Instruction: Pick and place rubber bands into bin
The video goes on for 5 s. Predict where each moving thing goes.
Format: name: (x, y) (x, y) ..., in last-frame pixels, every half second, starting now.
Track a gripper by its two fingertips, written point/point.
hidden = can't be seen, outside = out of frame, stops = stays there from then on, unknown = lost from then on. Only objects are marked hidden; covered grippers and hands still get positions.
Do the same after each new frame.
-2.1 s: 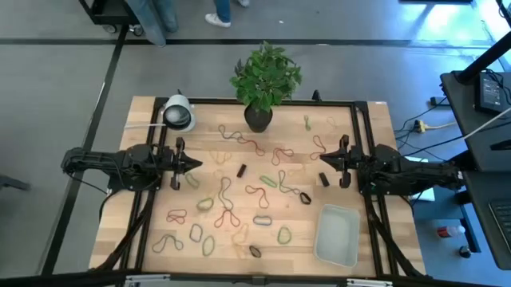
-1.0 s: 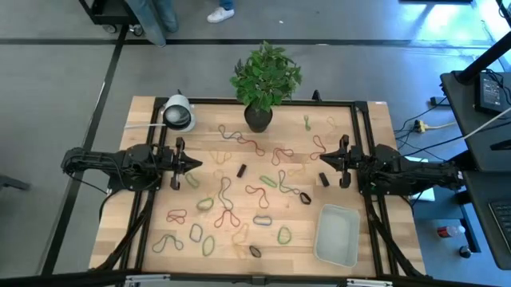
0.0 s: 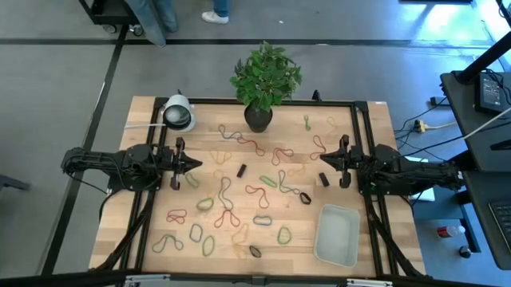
robot's right gripper: (320, 157)/(320, 156) (327, 146)/(327, 145) (336, 121)/(336, 121) (313, 96)/(313, 96) (309, 109)/(312, 108) (302, 123)/(310, 121) (307, 124)/(308, 124) (313, 121)/(313, 121) (331, 137)/(331, 137) (335, 186)/(335, 186) (339, 225)/(339, 225)

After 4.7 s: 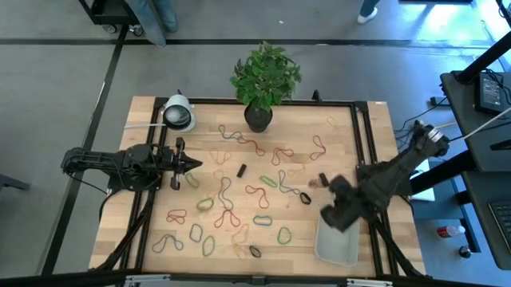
robot's right gripper: (340, 206)/(340, 206) (336, 231)/(336, 231) (332, 237)/(332, 237) (330, 239)/(331, 239) (326, 248)/(332, 241) (335, 240)/(343, 233) (339, 237)/(339, 236) (337, 236)/(346, 230) (338, 239)/(346, 235) (336, 239)/(338, 237) (321, 223)/(321, 223)

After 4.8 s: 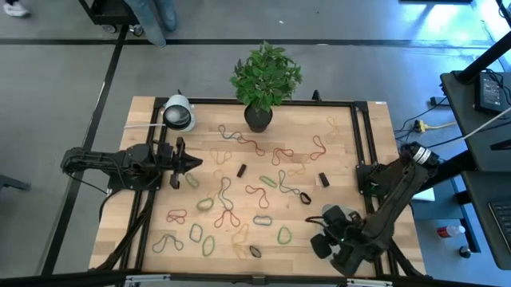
yellow rubber band: (220, 157) hidden hidden hidden hidden hidden hidden hidden hidden hidden (328, 227)
robot's left gripper: (204, 162)/(203, 163) (210, 150)/(211, 158) (231, 144)/(235, 151) (228, 148)/(234, 155) (223, 149)/(228, 155) (221, 159)/(224, 166) (221, 162)/(221, 162) (242, 158)/(242, 158) (287, 179)/(287, 179) (331, 196)/(331, 196) (336, 218)/(336, 218)
robot's right gripper: (324, 230)/(324, 229) (321, 208)/(321, 208) (319, 179)/(319, 179) (314, 161)/(314, 160) (314, 161)/(315, 160) (314, 157)/(315, 155) (315, 154)/(315, 153) (320, 159)/(320, 159) (330, 158)/(330, 157) stops

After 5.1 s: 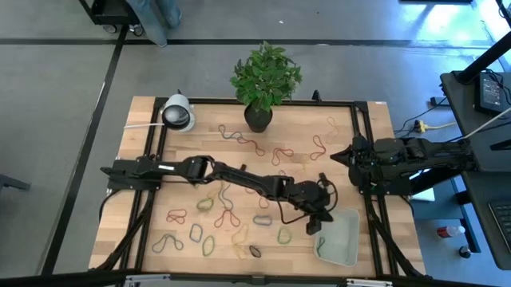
red rubber band: (318, 147) (318, 147) (318, 147) (318, 147) (318, 147) (318, 147) (318, 147) (318, 147) hidden hidden (328, 199)
robot's left gripper: (333, 221)/(333, 221) (333, 219)/(333, 225) (324, 208)/(324, 213) (303, 192)/(303, 193) (286, 187)/(286, 187) (267, 182)/(267, 182) (238, 160)/(238, 160) (215, 147)/(215, 147) (209, 148)/(209, 148) stops
robot's right gripper: (330, 158)/(330, 157) (330, 158)/(331, 157) (330, 158)/(331, 157) (321, 151)/(321, 150) (320, 149)/(321, 148) (319, 148)/(324, 147) (322, 149)/(327, 149) (321, 152)/(326, 152) (327, 153)/(327, 153) (335, 150)/(335, 150) (331, 177)/(331, 177)

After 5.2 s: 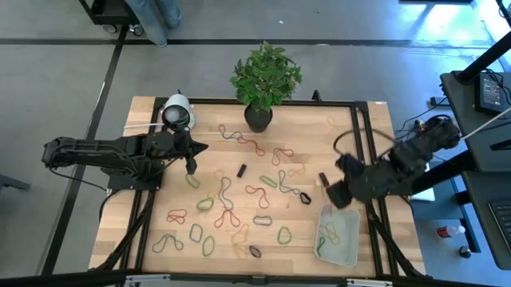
red rubber band: (328, 199) hidden hidden hidden (329, 232) stops
thick black band: (241, 171) (241, 171) (241, 171) (241, 171) (241, 171) (241, 171) hidden hidden hidden hidden (305, 172)
robot's left gripper: (209, 146)/(209, 146) (209, 146)/(209, 146) (209, 146)/(209, 146) (209, 146)/(209, 146) (214, 146)/(215, 150) (234, 148)/(237, 159) (245, 161)/(250, 170) (238, 167)/(244, 174) (252, 174)/(252, 175) (291, 166)/(291, 166) (304, 169)/(304, 169)
robot's right gripper: (332, 197)/(332, 197) (349, 235)/(349, 235) (336, 233)/(336, 233) (335, 233)/(339, 231) (336, 228)/(342, 222) (332, 196)/(334, 193) (326, 170)/(326, 169) (330, 172)/(330, 171) stops

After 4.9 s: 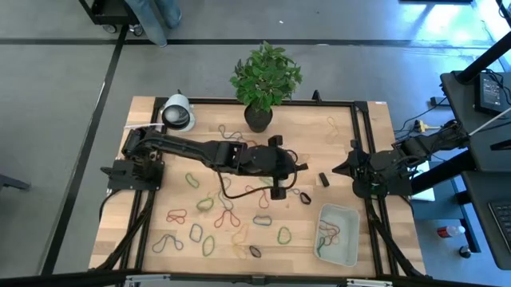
thick black band: (301, 167) (330, 201) (336, 222) (334, 224) (334, 228) stops
robot's left gripper: (301, 168)/(301, 168) (330, 201)/(330, 201) (337, 224)/(337, 224) (333, 226)/(334, 230) (335, 223)/(335, 231) (324, 213)/(324, 213) (287, 197)/(287, 197) (243, 183)/(243, 183) (217, 174)/(217, 174) (212, 173)/(212, 173) (212, 173)/(212, 173)
robot's right gripper: (332, 172)/(332, 171) (332, 172)/(332, 171) (332, 171)/(332, 170) (332, 171)/(332, 170) (332, 171)/(332, 170) (332, 171)/(332, 170) (316, 176)/(316, 174) (286, 185)/(289, 178) (283, 194)/(287, 188) (287, 191)/(288, 190) (292, 191)/(292, 191)

